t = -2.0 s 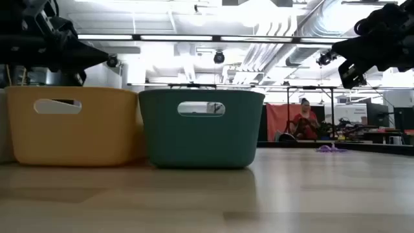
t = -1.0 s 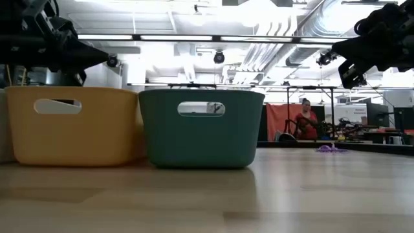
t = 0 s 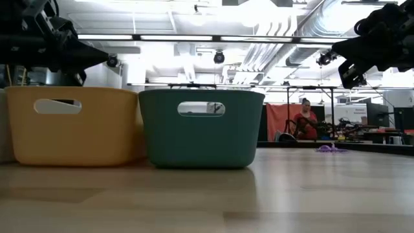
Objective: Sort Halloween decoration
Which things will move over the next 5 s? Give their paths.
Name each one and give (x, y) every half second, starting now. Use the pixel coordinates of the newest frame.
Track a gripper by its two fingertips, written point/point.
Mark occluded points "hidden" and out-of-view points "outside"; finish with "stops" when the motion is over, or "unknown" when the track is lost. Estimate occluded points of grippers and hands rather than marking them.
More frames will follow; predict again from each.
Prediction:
purple toy spider: (334, 148) (334, 148) (334, 148) (334, 148) (334, 148) (334, 148) (334, 148) (334, 148) (335, 148) (339, 148) (286, 80)
robot's right gripper: (333, 51)/(333, 51) (333, 51)/(333, 51) (333, 51)/(333, 51) (323, 19)/(323, 19) (307, 66)/(307, 66) (323, 122)/(324, 123) (329, 139)/(343, 139) (330, 146)/(340, 146) (333, 148)/(342, 148) (338, 144)/(338, 144) (284, 86)/(285, 86)

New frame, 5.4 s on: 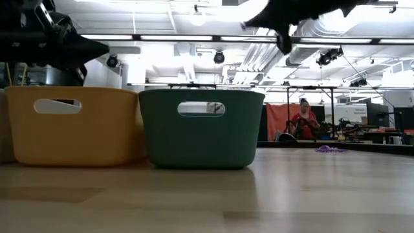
purple toy spider: (244, 26) hidden hidden (28, 13) hidden hidden hidden hidden hidden hidden hidden
robot's left gripper: (111, 51)/(111, 51) (106, 4)/(106, 4) outside outside outside outside outside (135, 11)/(135, 11) (93, 84)/(97, 84) (93, 126)/(96, 127) (89, 141)/(91, 144)
robot's right gripper: (242, 21)/(242, 21) outside outside (30, 11)/(30, 11) outside/(9, 71) (83, 42)/(94, 56) (242, 63)/(241, 69) (298, 54)/(299, 62) (284, 54)/(287, 62) (282, 64)/(285, 71) (281, 65)/(285, 72)

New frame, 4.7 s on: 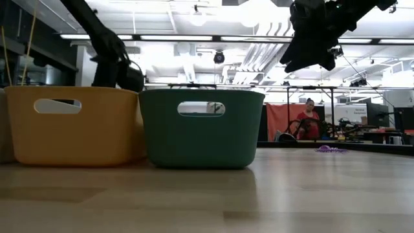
robot's left gripper: (89, 136)/(92, 138) (88, 141)/(90, 143) (96, 136)/(95, 138) (97, 139)/(95, 141) (96, 141)/(95, 143) (94, 141)/(94, 141) (120, 94)/(120, 94) outside outside (48, 37)/(48, 37) (42, 103)/(42, 103)
robot's right gripper: (281, 65)/(285, 72) (281, 65)/(285, 72) (281, 66)/(285, 73) (280, 66)/(285, 73) (280, 66)/(285, 73) (280, 66)/(285, 73) (272, 55)/(276, 62) outside/(252, 0) outside outside/(253, 10) (254, 7)/(255, 18)

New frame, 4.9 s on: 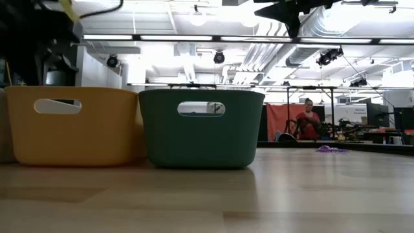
dark purple toy spider: (325, 148) (325, 148) (325, 148) (325, 148) (325, 148) (325, 148) (325, 148) (325, 148) (325, 148) (325, 148) (302, 108)
robot's left gripper: (41, 96)/(41, 96) (38, 127)/(38, 127) (50, 133)/(50, 133) (42, 130)/(34, 130) (138, 34)/(140, 29) (165, 43)/(169, 37) (162, 23)/(167, 17) (163, 19)/(167, 12) stops
robot's right gripper: (254, 4)/(254, 15) (256, 12)/(256, 23) (257, 15)/(257, 26) (257, 16)/(257, 26) (255, 8)/(256, 18) (295, 74)/(304, 78) (320, 121)/(330, 123) (320, 140)/(330, 142) (321, 148)/(331, 149) (326, 148)/(326, 148) (299, 116)/(299, 116)

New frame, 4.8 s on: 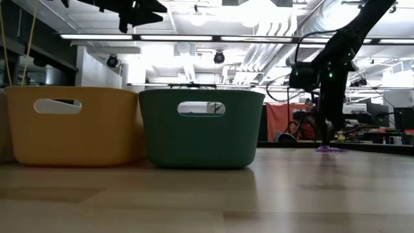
dark purple toy spider: (325, 147) (266, 49) hidden hidden hidden hidden hidden hidden hidden hidden hidden
robot's left gripper: (163, 19)/(167, 12) (175, 22)/(177, 14) (201, 17)/(203, 10) (204, 6)/(204, 0) outside outside outside outside outside outside outside
robot's right gripper: (323, 143)/(323, 143) (258, 39)/(258, 39) outside outside outside outside outside outside outside outside outside

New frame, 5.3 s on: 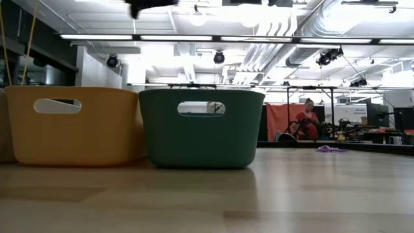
robot's left gripper: (169, 6)/(169, 6) (43, 68)/(43, 68) (14, 100)/(14, 99) (79, 60)/(81, 50) outside outside outside outside stops
robot's right gripper: outside/(232, 4) (236, 26)/(242, 28) (237, 28)/(243, 30) (243, 19)/(249, 22) (259, 1)/(264, 10) outside/(261, 7) (275, 58)/(285, 62) (324, 137)/(334, 135) (319, 143)/(328, 142) (322, 151)/(330, 149) (323, 143)/(324, 143)

